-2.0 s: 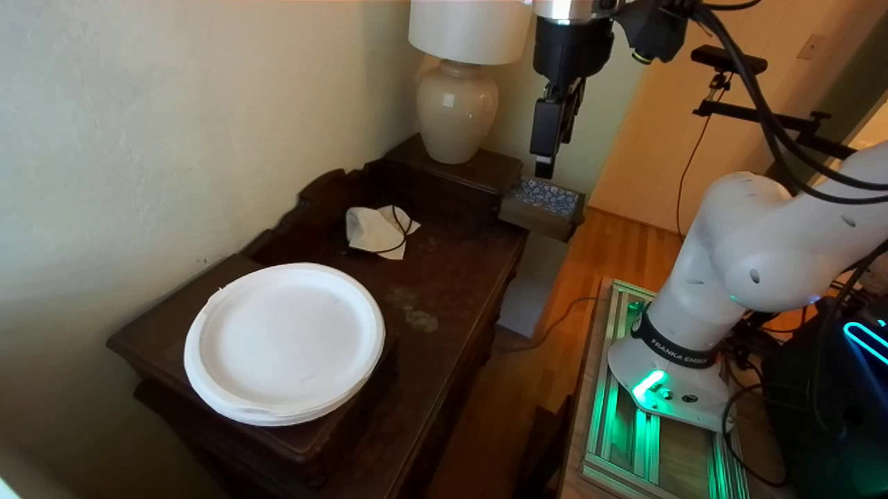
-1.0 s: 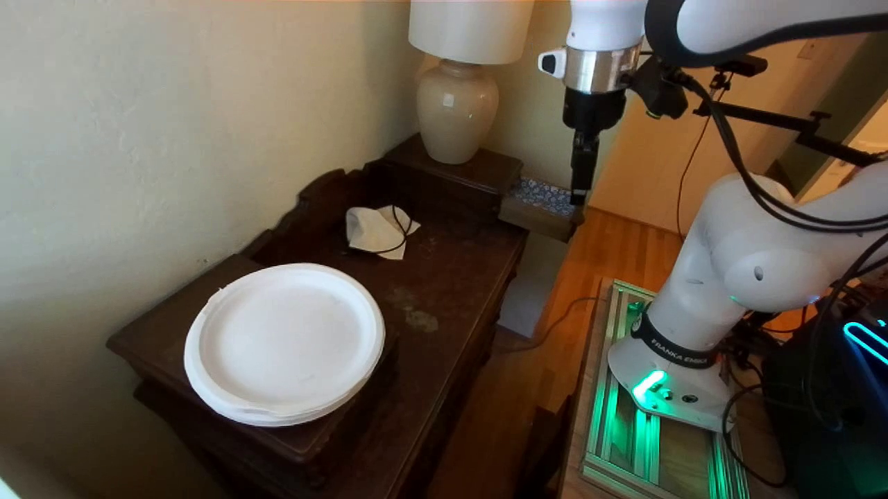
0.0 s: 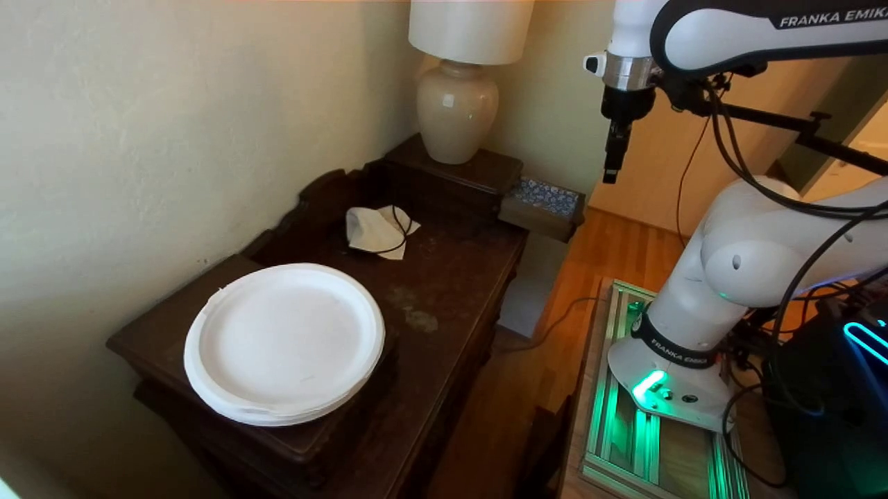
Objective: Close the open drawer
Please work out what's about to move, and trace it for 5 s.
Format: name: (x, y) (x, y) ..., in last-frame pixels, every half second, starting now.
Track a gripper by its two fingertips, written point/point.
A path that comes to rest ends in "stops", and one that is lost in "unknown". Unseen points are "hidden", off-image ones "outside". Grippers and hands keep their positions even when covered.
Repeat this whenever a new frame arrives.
gripper: (614, 154)/(609, 179) (607, 173)/(598, 192) (614, 206)/(605, 220) (599, 209)/(595, 215) (593, 214)/(593, 214) (589, 217)/(588, 218) (586, 231)/(586, 232) (578, 233)/(578, 233) (578, 228)/(577, 228) (564, 199)/(563, 200) (550, 209)/(549, 210)

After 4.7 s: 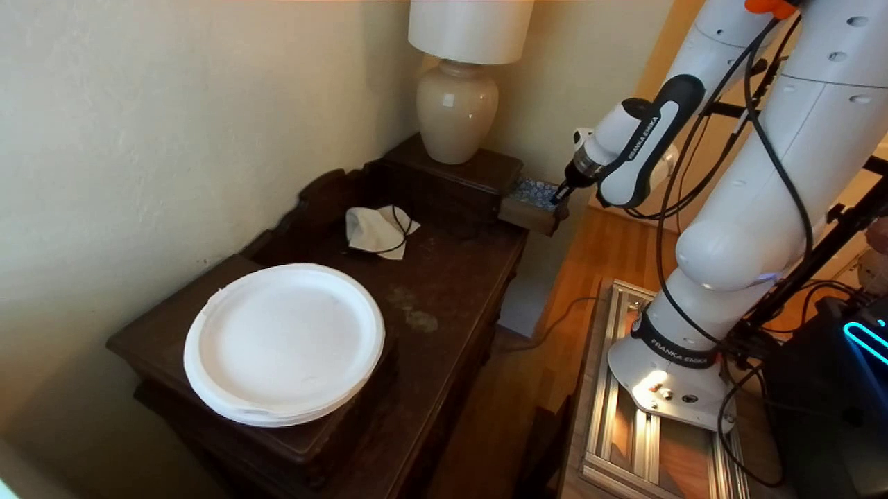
gripper: (554, 201)/(553, 202) (557, 200)/(556, 200) (567, 202)/(566, 203) (566, 211)/(565, 211) (567, 209)/(567, 210) (575, 214)/(575, 214) (580, 226)/(579, 226) (581, 223)/(581, 224) (579, 214)/(578, 215) (567, 226)/(567, 227) (564, 226)/(564, 226)

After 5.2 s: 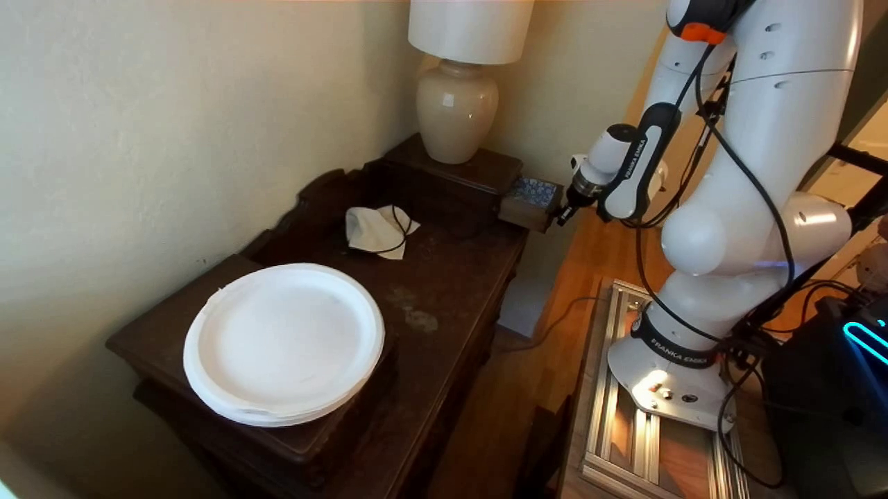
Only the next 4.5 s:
small wooden drawer with blue patterned lining: (526, 202) (511, 197) (498, 193) (494, 191) (490, 190) stops
gripper: (559, 222)/(559, 223) (544, 203)/(544, 204) (530, 197)/(530, 198) (520, 193)/(519, 194) (516, 193)/(516, 193) (531, 205)/(531, 205) (549, 245)/(543, 252) (555, 239)/(540, 252) (542, 237)/(525, 248) (532, 221)/(517, 234)

